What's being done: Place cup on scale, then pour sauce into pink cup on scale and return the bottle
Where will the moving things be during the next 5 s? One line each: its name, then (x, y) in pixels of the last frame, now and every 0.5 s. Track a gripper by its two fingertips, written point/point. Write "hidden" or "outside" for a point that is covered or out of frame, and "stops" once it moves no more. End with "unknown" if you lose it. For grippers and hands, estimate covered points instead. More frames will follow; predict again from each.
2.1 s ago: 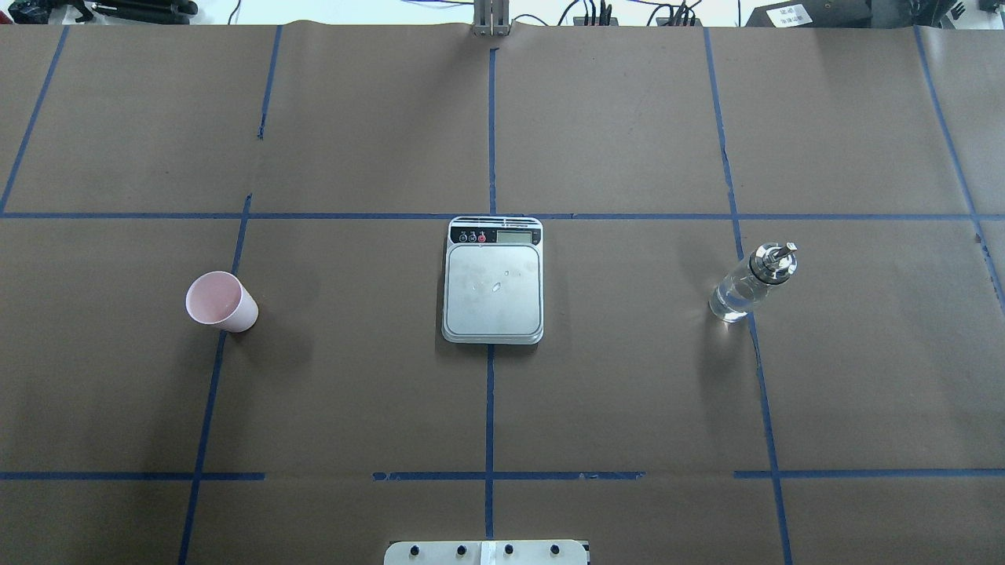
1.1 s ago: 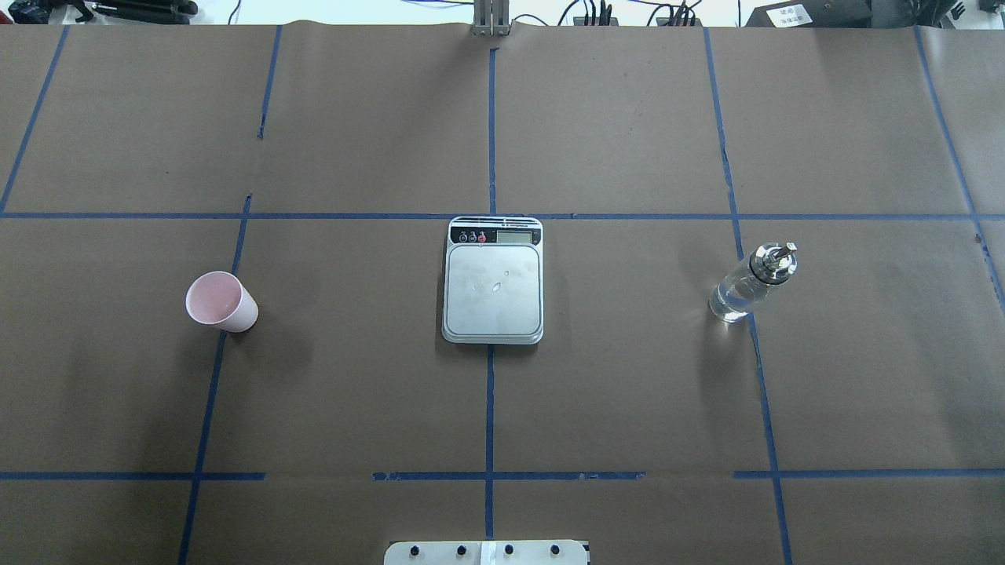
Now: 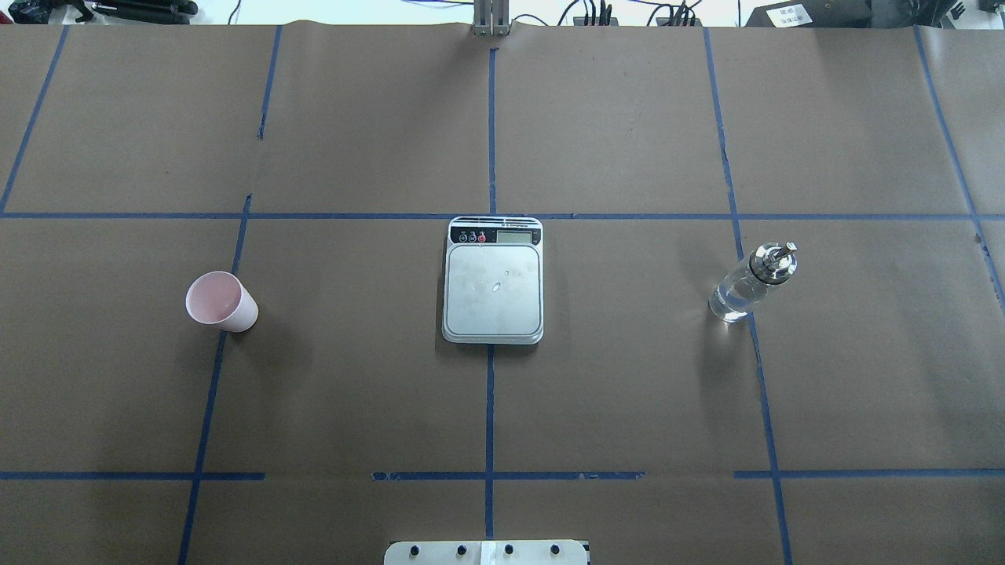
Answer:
pink cup: (221, 301) (221, 301) (221, 301) (222, 301) (237, 296) (282, 277) (328, 259) (399, 248) (468, 239) (479, 250) (482, 258)
left gripper: outside outside (163, 273)/(156, 275) (198, 300)/(190, 303) (223, 292)/(215, 296) (271, 268)/(262, 272) (319, 243)/(310, 248) (400, 228)/(392, 233) (479, 214)/(471, 220) (490, 227)/(482, 233) (496, 235)/(485, 244)

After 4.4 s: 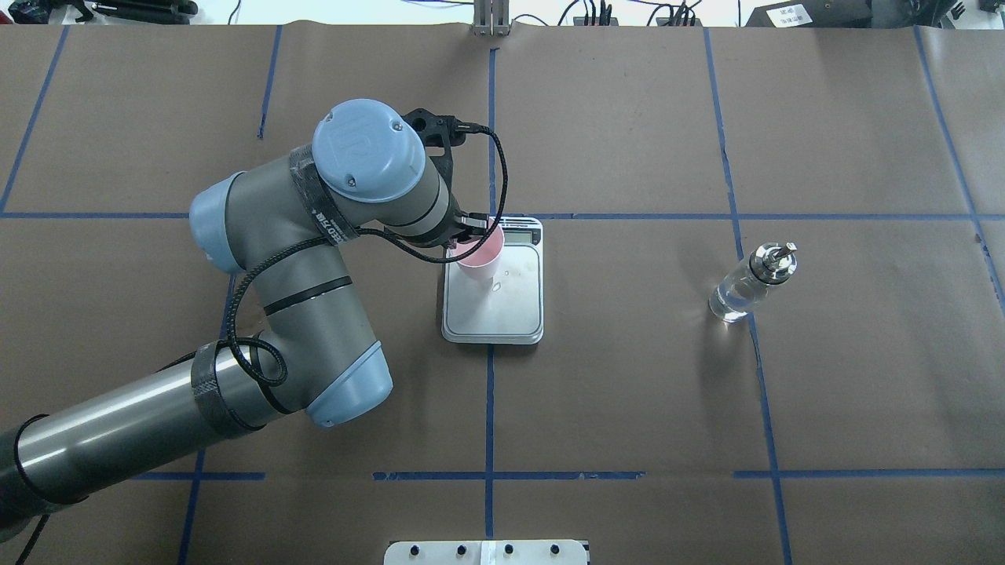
left gripper: (488, 224)/(480, 231) (495, 235)/(486, 243) (499, 235)/(480, 251) (476, 225)/(459, 239) (376, 190)/(368, 201) (135, 113)/(120, 123) outside outside outside outside outside
right gripper: outside outside outside outside outside (857, 198)/(881, 182) (775, 257)/(788, 248) (742, 310)/(749, 296) (731, 324)/(739, 305) (722, 328)/(739, 313) (710, 310)/(754, 317)

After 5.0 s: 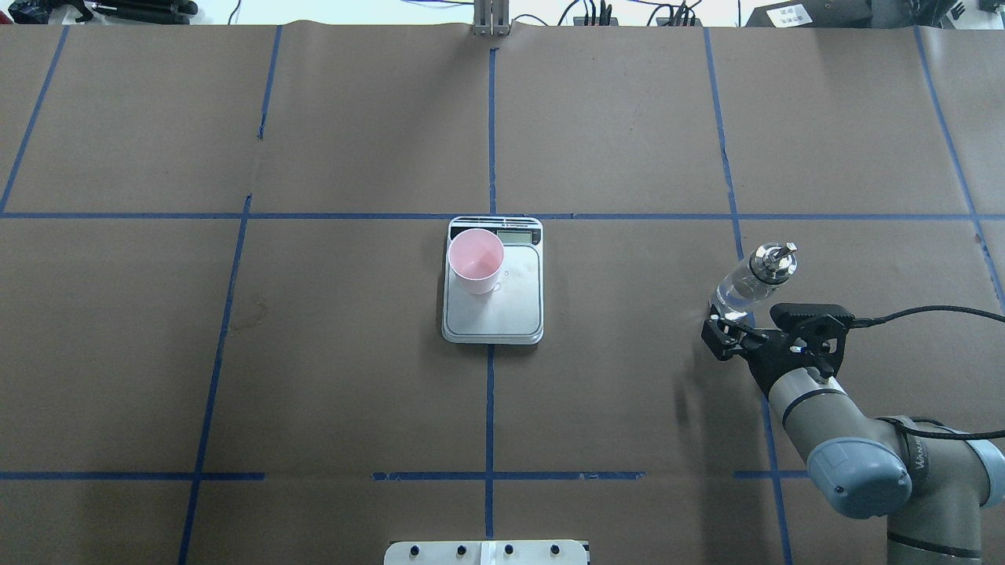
clear glass bottle with metal spout: (751, 284) (751, 284) (751, 284) (751, 284) (751, 284) (754, 278) (744, 268) (739, 261) (719, 256) (701, 253) (685, 252)
right gripper: (710, 311)/(754, 317) (711, 302)/(763, 307) (713, 294)/(773, 298) (714, 288)/(778, 292) (719, 284)/(773, 292) (719, 279)/(773, 289) (710, 270)/(766, 279) (706, 261)/(764, 271) (686, 256)/(745, 264) (669, 256)/(728, 256) (655, 258)/(712, 249)

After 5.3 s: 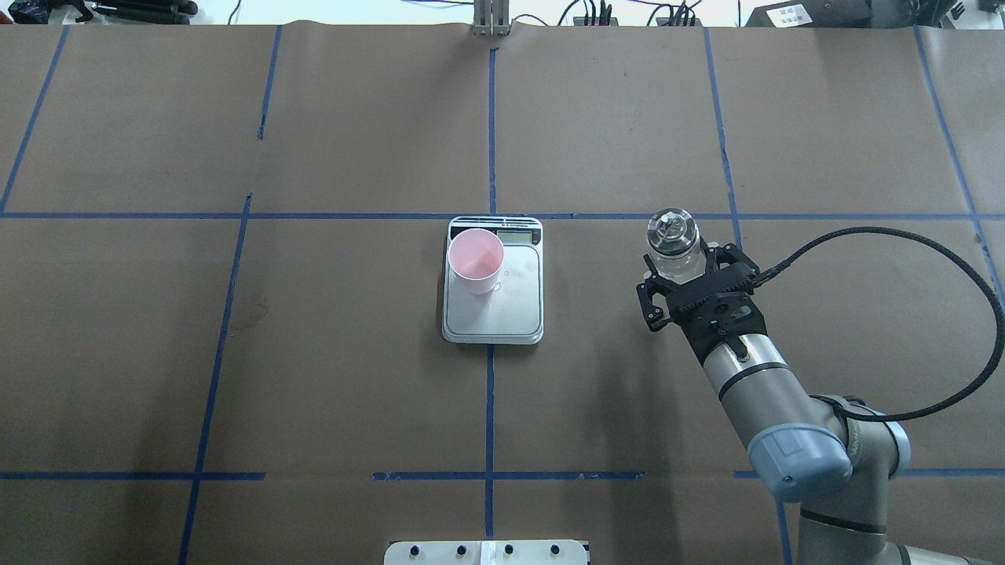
clear glass bottle with metal spout: (677, 251) (644, 242) (611, 229) (612, 219) (612, 213) (612, 210) (610, 210) (610, 208) (608, 203) (599, 200) (584, 193)
right gripper: (647, 259)/(703, 245) (619, 254)/(672, 234) (592, 246)/(641, 224) (601, 235)/(645, 211) (605, 229)/(648, 204) (608, 226)/(649, 201) (616, 224)/(649, 197) (625, 220)/(648, 191) (629, 214)/(644, 185) (626, 205)/(635, 179) (612, 191)/(618, 169)

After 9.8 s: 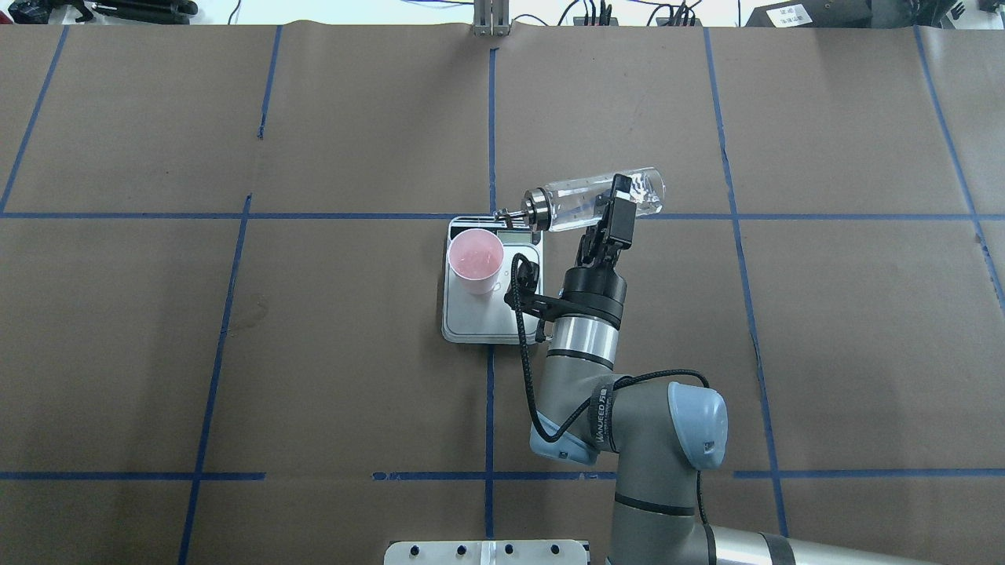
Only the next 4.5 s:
clear glass bottle with metal spout: (589, 201) (575, 224) (591, 245) (645, 258) (712, 268) (759, 274) (762, 276) (758, 277) (757, 279) (751, 281)
right gripper: (616, 199)/(623, 176) (602, 235)/(615, 209) (578, 256)/(622, 236) (612, 263)/(667, 264) (674, 272)/(730, 281) (720, 277)/(777, 287) (725, 278)/(780, 289) (722, 280)/(779, 291) (722, 281)/(779, 292) (717, 287)/(786, 288)

